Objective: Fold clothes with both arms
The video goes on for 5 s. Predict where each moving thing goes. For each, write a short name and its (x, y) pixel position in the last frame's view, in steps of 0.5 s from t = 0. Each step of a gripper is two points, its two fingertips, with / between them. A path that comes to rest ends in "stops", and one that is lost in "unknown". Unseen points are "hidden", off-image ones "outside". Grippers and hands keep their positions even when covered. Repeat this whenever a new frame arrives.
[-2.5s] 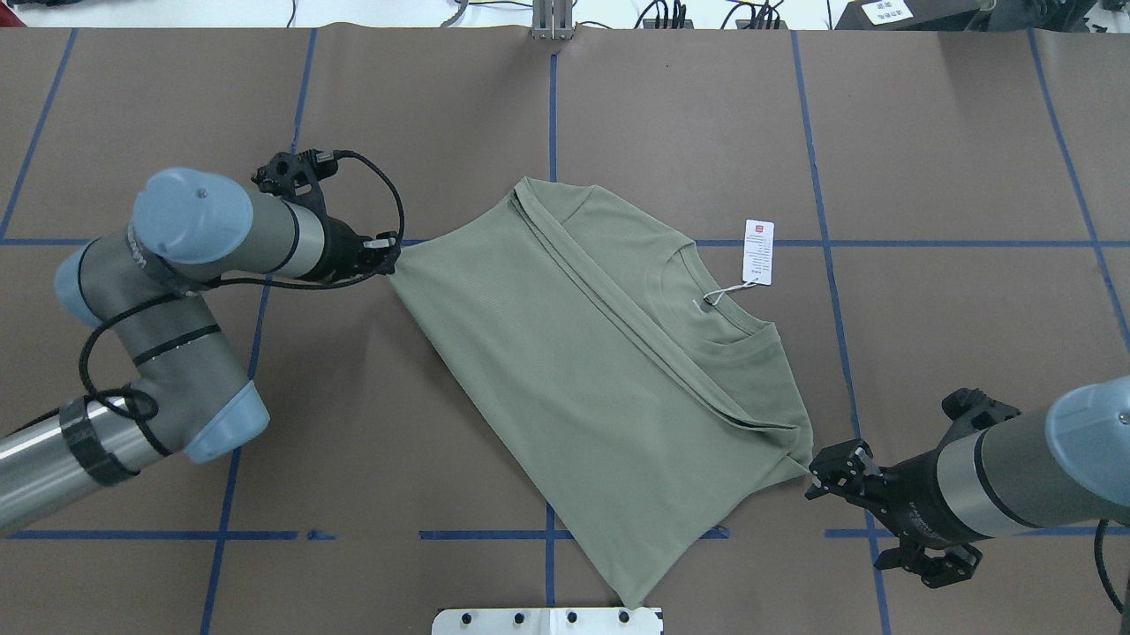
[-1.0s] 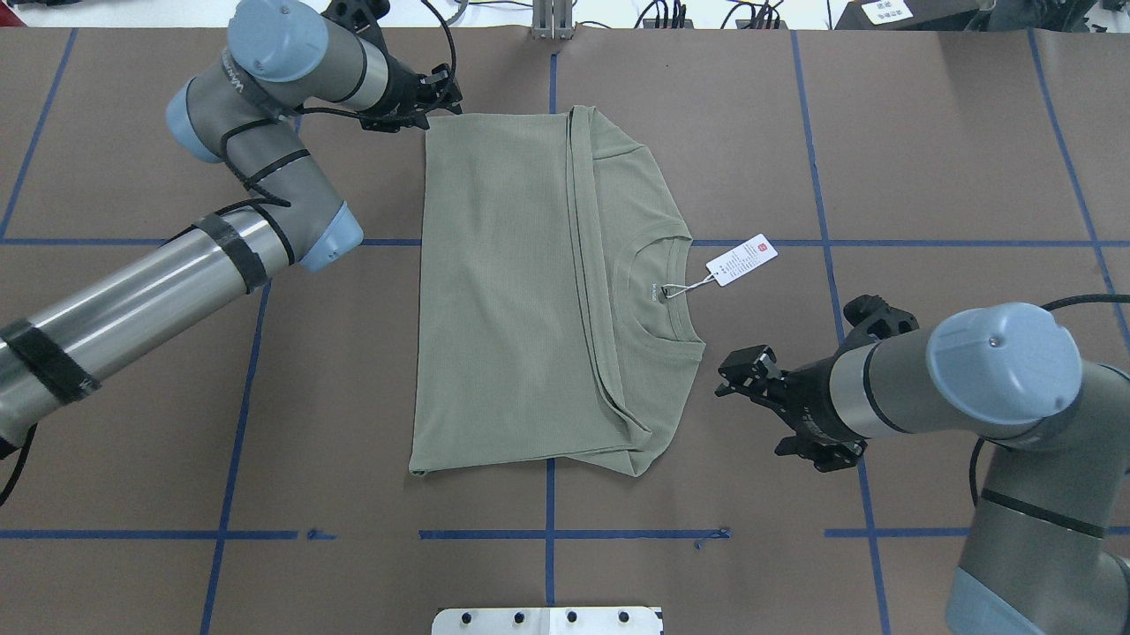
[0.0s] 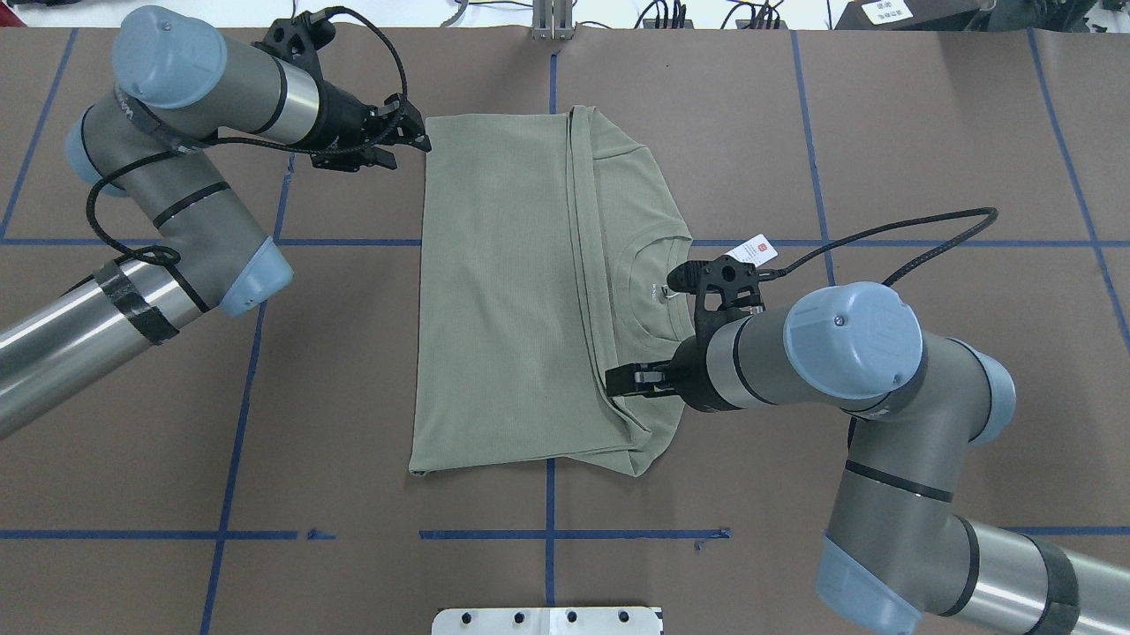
robot's right gripper: (615, 386)/(677, 385) (621, 407)/(671, 391) (624, 419)/(670, 402) (622, 439)/(658, 425) (638, 427)/(640, 426) (658, 421)/(660, 420) (675, 463)/(677, 463) (659, 478)/(672, 475) (641, 467)/(695, 461) (648, 441)/(694, 463) (645, 438)/(687, 467)

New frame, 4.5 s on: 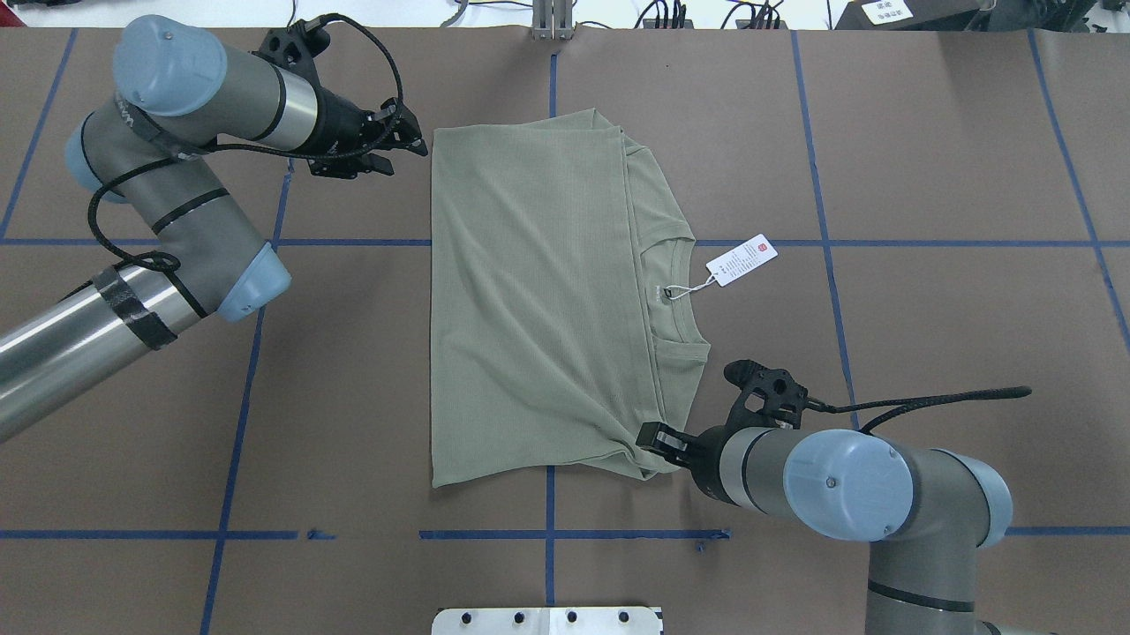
robot's left gripper: (394, 168)/(426, 150) (394, 167)/(425, 149) (393, 167)/(424, 149) (387, 170)/(419, 152) (382, 174)/(413, 156) (411, 246)/(440, 221) (432, 418)/(462, 390) (435, 490)/(467, 464) (436, 492)/(462, 471) (437, 491)/(458, 474) (452, 482)/(454, 481)
robot's right gripper: (648, 441)/(694, 463) (646, 438)/(687, 468) (645, 439)/(676, 462) (662, 452)/(665, 453) (663, 449)/(666, 451) (670, 455)/(673, 457) stops

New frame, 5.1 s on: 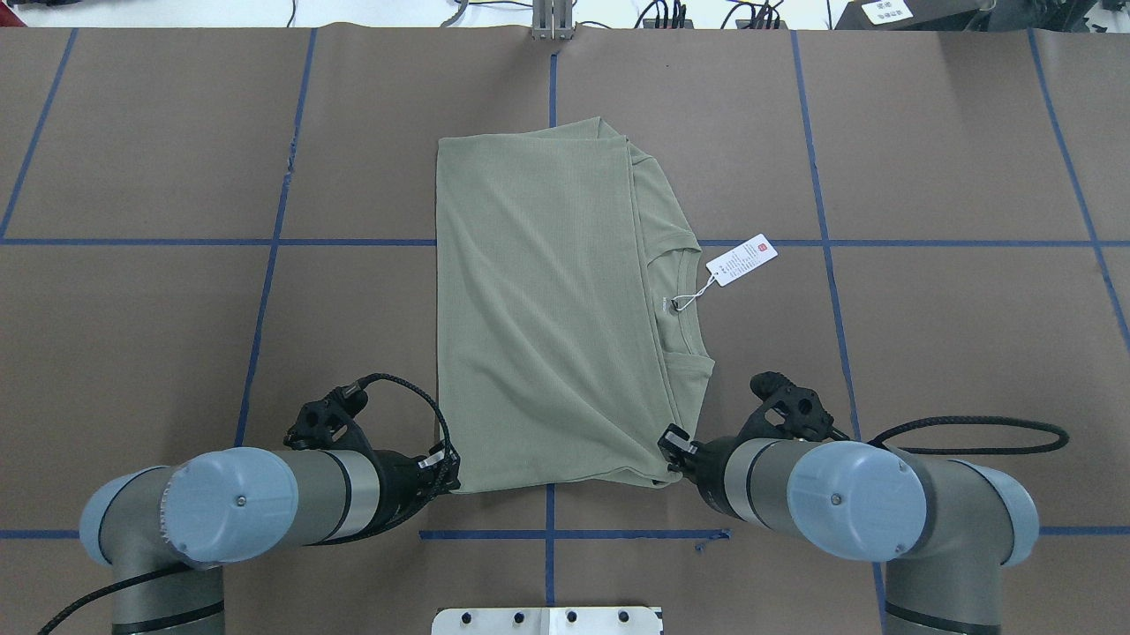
olive green T-shirt with tag: (565, 309) (585, 351) (591, 377) (591, 377) (590, 328) (589, 315) (583, 295) stops
robot's left gripper: (453, 481)/(455, 480) (465, 491)/(466, 490) (453, 513)/(455, 512) (463, 499)/(464, 497) (466, 354)/(467, 352) (458, 243)/(459, 242) (450, 190)/(452, 189) (395, 155)/(435, 134) (330, 141)/(385, 126) (163, 131)/(219, 141) outside/(52, 129)
robot's right gripper: (676, 463)/(679, 465) (713, 508)/(716, 510) (745, 528)/(748, 531) (729, 440)/(731, 443) (703, 324)/(706, 326) (688, 258)/(690, 260) (678, 233)/(682, 235) (703, 176)/(742, 192) (789, 138)/(847, 155) (953, 122)/(1014, 130) (1092, 134)/outside

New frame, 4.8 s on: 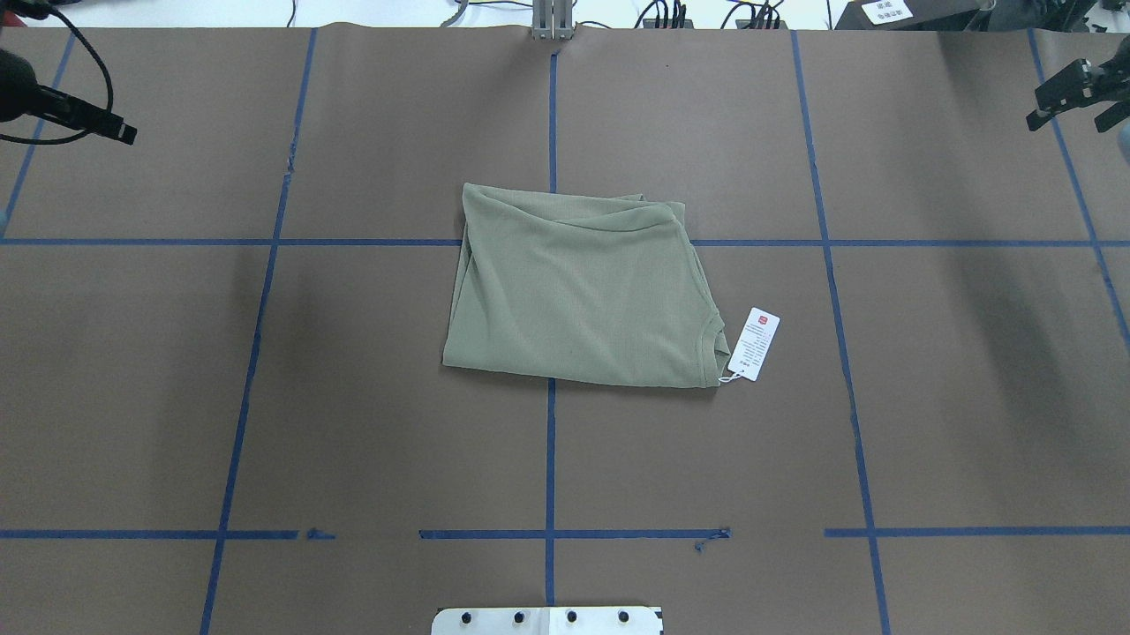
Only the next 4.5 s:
robot's left gripper: (71, 117)/(128, 137) outside outside outside outside outside stops
robot's right gripper: (1035, 126)/(1098, 127) outside outside outside outside outside outside outside stops

